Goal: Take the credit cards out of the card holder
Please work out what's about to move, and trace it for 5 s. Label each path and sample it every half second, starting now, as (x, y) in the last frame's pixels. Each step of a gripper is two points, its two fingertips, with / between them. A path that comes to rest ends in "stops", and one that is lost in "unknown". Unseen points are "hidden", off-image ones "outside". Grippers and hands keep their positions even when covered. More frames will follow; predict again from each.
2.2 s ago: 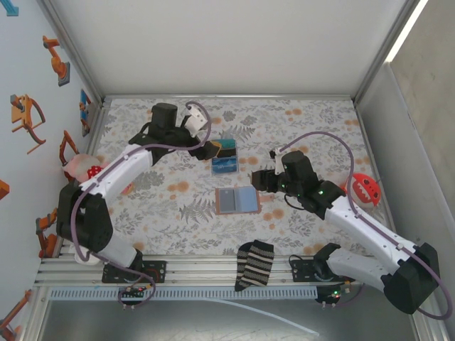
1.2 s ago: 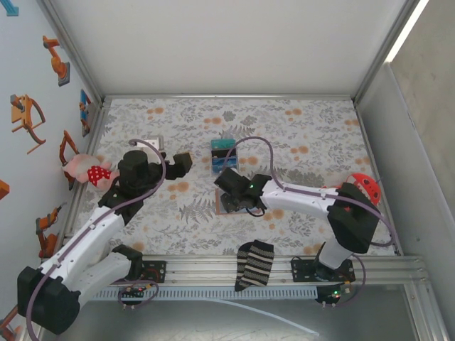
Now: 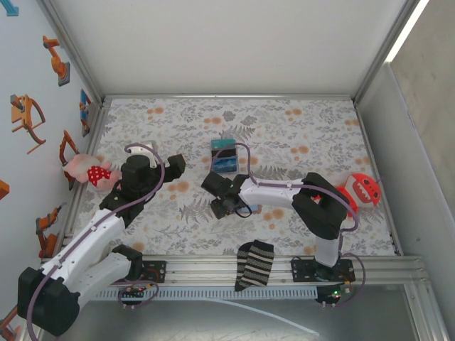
robot's left gripper: (156, 160)/(179, 157) (157, 160)/(180, 158) (158, 159)/(181, 157) (160, 157)/(184, 156) (165, 158)/(189, 159) (171, 163)/(196, 165) (191, 176)/(214, 182) (199, 184)/(220, 191) (203, 185)/(224, 194) stops
robot's right gripper: (219, 211)/(231, 205) (222, 208)/(230, 204) (227, 203)/(234, 200) (240, 199)/(247, 197) (253, 201)/(260, 200) (255, 197)/(260, 197) (243, 194)/(247, 195) (235, 196)/(238, 196) (235, 198)/(237, 198) stops

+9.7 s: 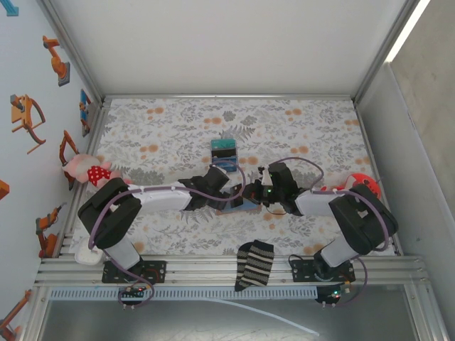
black credit card: (236, 195) (241, 191) (241, 189) (236, 187) (231, 184) (225, 182) (223, 176) (223, 169) (224, 170) (226, 175) (226, 178)
robot's left gripper: (201, 185)/(222, 197) (198, 181)/(219, 193) (200, 165)/(223, 177) (221, 175)/(230, 190) (230, 194)/(230, 195) (220, 188)/(220, 188) (210, 176)/(210, 176) (211, 170)/(211, 170) (212, 169)/(215, 174) (207, 160)/(213, 170) (222, 170)/(225, 177)
robot's right gripper: (240, 193)/(240, 193) (245, 189)/(245, 189) (244, 184)/(244, 184) (239, 190)/(239, 190) (239, 196)/(239, 196) (241, 188)/(248, 180) (239, 177)/(248, 171) (233, 170)/(236, 165) (233, 169)/(233, 169) (234, 176)/(234, 176) (234, 178)/(234, 178)

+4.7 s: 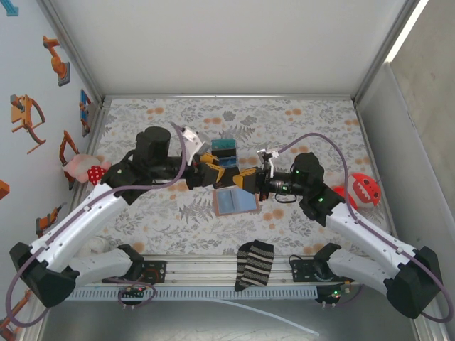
black credit card: (226, 178) (226, 179) (222, 166) (217, 144) (221, 144) (224, 147) (224, 151) stops
robot's left gripper: (218, 163)/(222, 172) (225, 176)/(225, 177) (217, 164)/(217, 164) (215, 143)/(215, 143) (223, 140)/(223, 141) (224, 148)/(224, 148) (224, 147)/(224, 148) (223, 143)/(224, 152) (213, 134)/(220, 157) (184, 154)/(204, 172) (146, 168)/(173, 168)
robot's right gripper: (234, 178)/(234, 178) (235, 179)/(235, 179) (240, 178)/(248, 169) (252, 174)/(270, 169) (256, 173)/(275, 170) (256, 173)/(276, 171) (256, 173)/(275, 171) (256, 173)/(275, 171) (251, 180)/(264, 178) (232, 195)/(245, 190) (218, 205)/(230, 199)

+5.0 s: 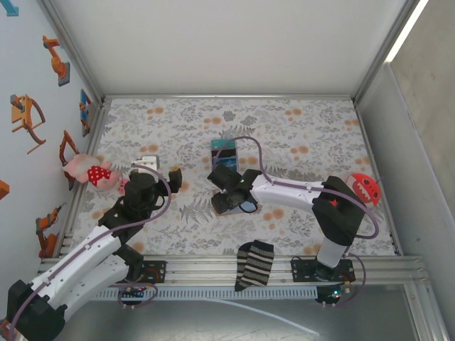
robot's left gripper: (147, 167)/(174, 168) (137, 174)/(163, 169) (137, 176)/(163, 170) (136, 177)/(162, 172) (137, 174)/(163, 170) (143, 168)/(170, 166) (147, 165)/(174, 163) (152, 163)/(178, 163) (164, 170)/(190, 173) (181, 187)/(205, 192) (188, 194)/(210, 201)
robot's right gripper: (219, 205)/(231, 199) (217, 209)/(231, 201) (218, 209)/(231, 202) (219, 209)/(232, 201) (221, 207)/(230, 202) (223, 207)/(228, 204) (227, 204)/(234, 201) (239, 201)/(247, 199) (255, 199)/(262, 199) (246, 194)/(252, 194) (235, 199)/(239, 199)

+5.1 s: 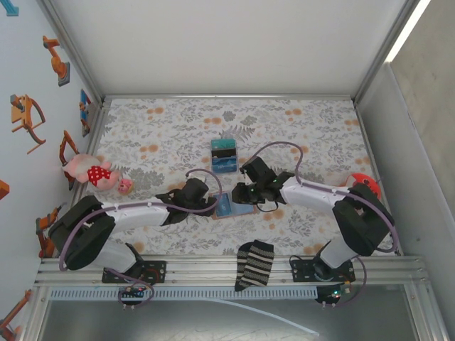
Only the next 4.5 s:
robot's right gripper: (233, 198)/(238, 198) (227, 200)/(231, 200) (228, 203)/(232, 203) (227, 204)/(231, 204) (226, 205)/(229, 205) (225, 204)/(227, 205) (226, 201)/(226, 201) (228, 200)/(229, 200) stops

